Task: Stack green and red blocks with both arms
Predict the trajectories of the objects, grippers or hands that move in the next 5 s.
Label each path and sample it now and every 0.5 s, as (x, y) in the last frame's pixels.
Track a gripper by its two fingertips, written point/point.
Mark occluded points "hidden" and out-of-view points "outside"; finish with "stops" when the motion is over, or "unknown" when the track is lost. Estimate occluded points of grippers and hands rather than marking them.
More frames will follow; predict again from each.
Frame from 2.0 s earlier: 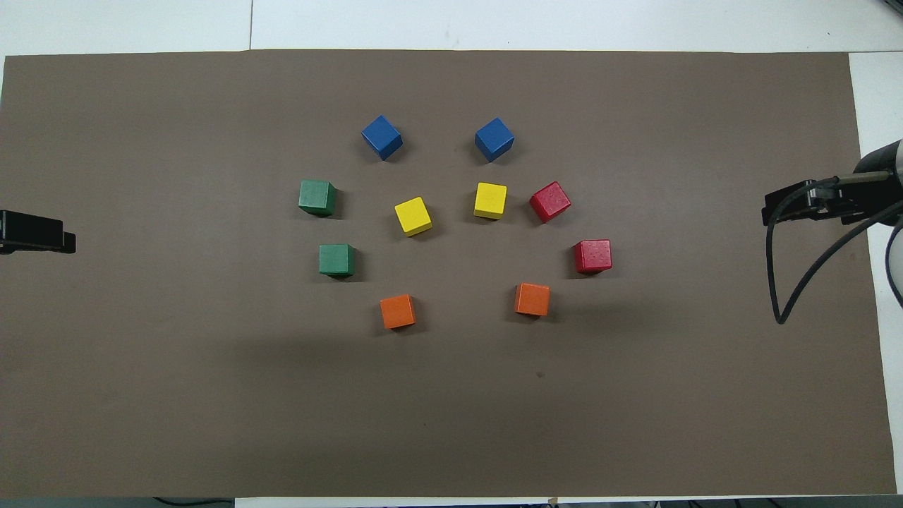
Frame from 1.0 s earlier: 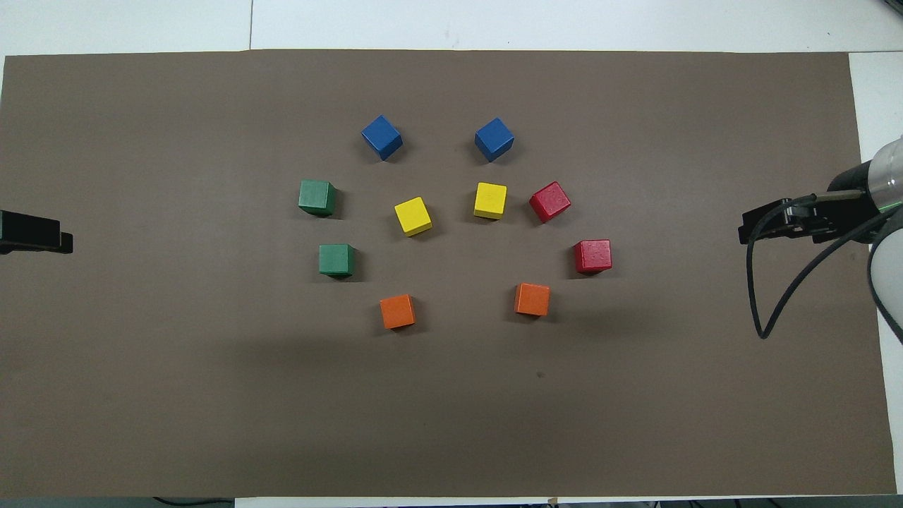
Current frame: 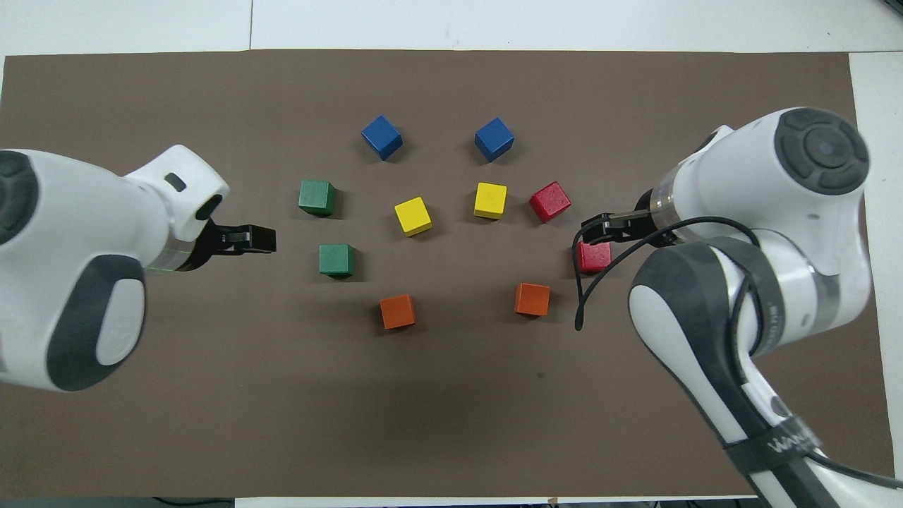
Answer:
green block: (336, 260) (336, 260) (336, 260) (336, 260) (336, 260) (332, 261) (193, 259) (110, 275) (118, 279) stops
red block: (593, 255) (593, 255) (593, 255) (593, 255) (595, 255) (636, 222) (729, 207) (731, 216) (729, 221) stops
robot's left gripper: (263, 243)/(201, 247) (322, 250)/(268, 251) (338, 255)/(287, 256) (355, 261)/(307, 262) (353, 252)/(317, 253) (344, 252)/(316, 253) (200, 242)/(168, 244) (120, 271)/(90, 272) (135, 271)/(107, 271) (135, 270)/(107, 271) (137, 266)/(90, 267)
robot's right gripper: (653, 232)/(594, 236) (631, 232)/(578, 236) (626, 232)/(575, 236) (620, 237)/(570, 241) (608, 250)/(570, 254) (655, 212)/(624, 217) (753, 199)/(723, 202) (745, 211)/(716, 213) (742, 217)/(714, 219) stops

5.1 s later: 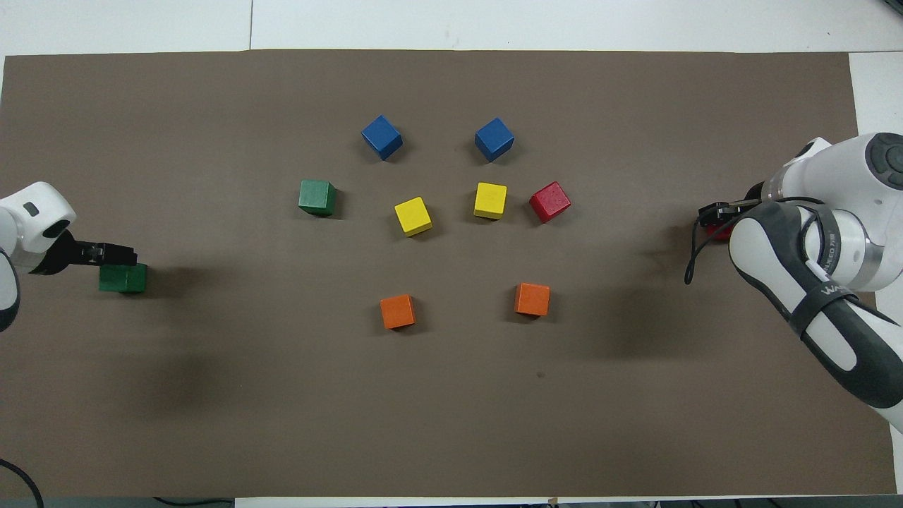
green block: (317, 198) (317, 198) (317, 198) (317, 198) (317, 198) (305, 197) (212, 204) (119, 236) (79, 275) (94, 279) (99, 277)
red block: (549, 202) (549, 202) (549, 202) (549, 202) hidden (549, 202) (549, 202) (575, 190) (639, 175) (781, 184) (770, 195)
robot's left gripper: (127, 257)/(76, 257) (186, 191)/(129, 190) (294, 177)/(241, 172) (326, 178)/(277, 171) (336, 193)/(289, 186) (327, 195)/(301, 191) (236, 187)/(205, 186) (100, 248)/(67, 244) (93, 270)/(62, 268) (109, 274)/(78, 275) (114, 272)/(84, 273)
robot's right gripper: (748, 217)/(705, 220) (781, 191)/(725, 197) (689, 155)/(630, 169) (604, 173)/(552, 193) (591, 178)/(542, 197) (579, 190)/(533, 209) (575, 196)/(530, 215) (566, 204)/(537, 216) (659, 180)/(628, 187) (810, 199)/(775, 202) (784, 206)/(752, 209)

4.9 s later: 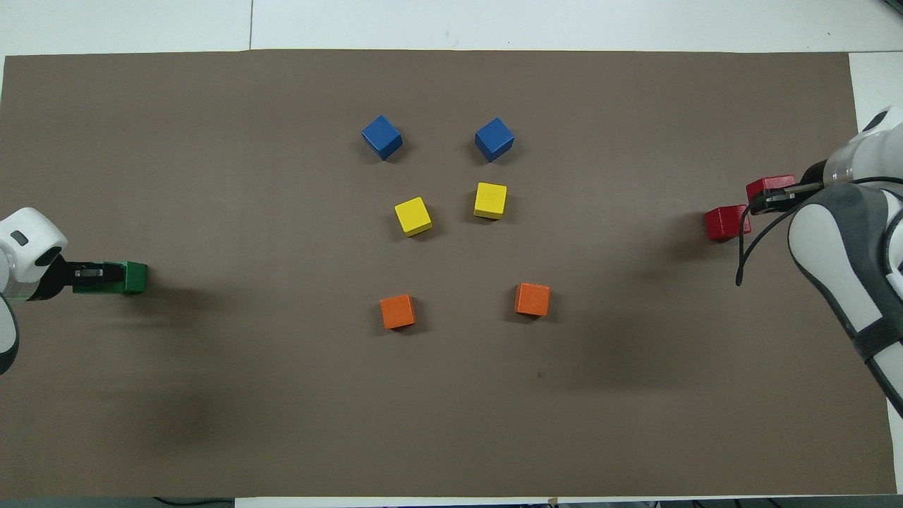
red block: (772, 193) (757, 204) (750, 213) (748, 216) stops
robot's left gripper: (114, 272)/(83, 273) (114, 268)/(84, 269) (119, 269)/(82, 271) (117, 268)/(63, 270) (61, 241)/outside (24, 228)/outside (18, 220)/outside (37, 214)/outside (50, 214)/outside (73, 213)/outside (80, 211)/(2, 214)
robot's right gripper: (787, 204)/(755, 208) (772, 214)/(741, 217) (766, 223)/(735, 226) (765, 226)/(734, 229) (763, 227)/(732, 230) (761, 227)/(730, 230) (760, 226)/(730, 229) (760, 226)/(730, 229) (758, 226)/(728, 229) (765, 226)/(718, 231) (769, 225)/(717, 231)

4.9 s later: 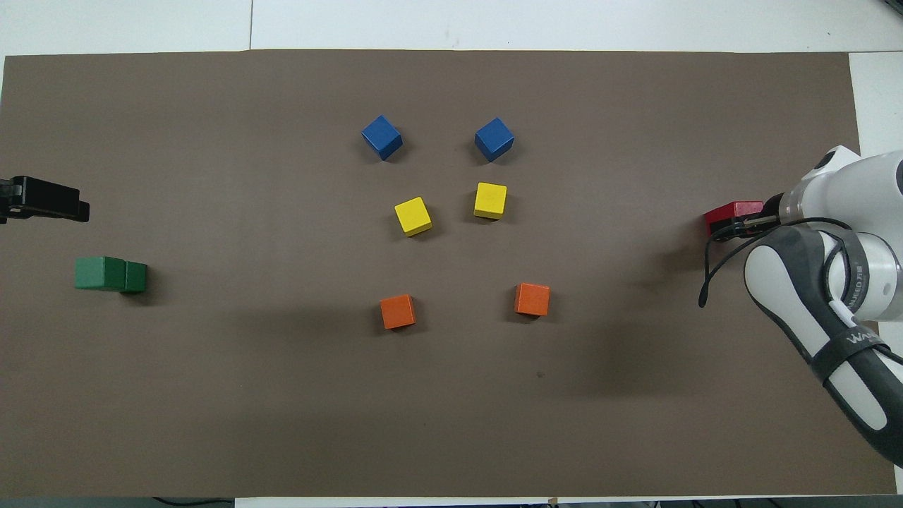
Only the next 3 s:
robot's right gripper: (769, 226)/(716, 231) (798, 218)/(739, 225) (834, 235)/(765, 246) (833, 253)/(762, 264) (836, 241)/(764, 252) stops

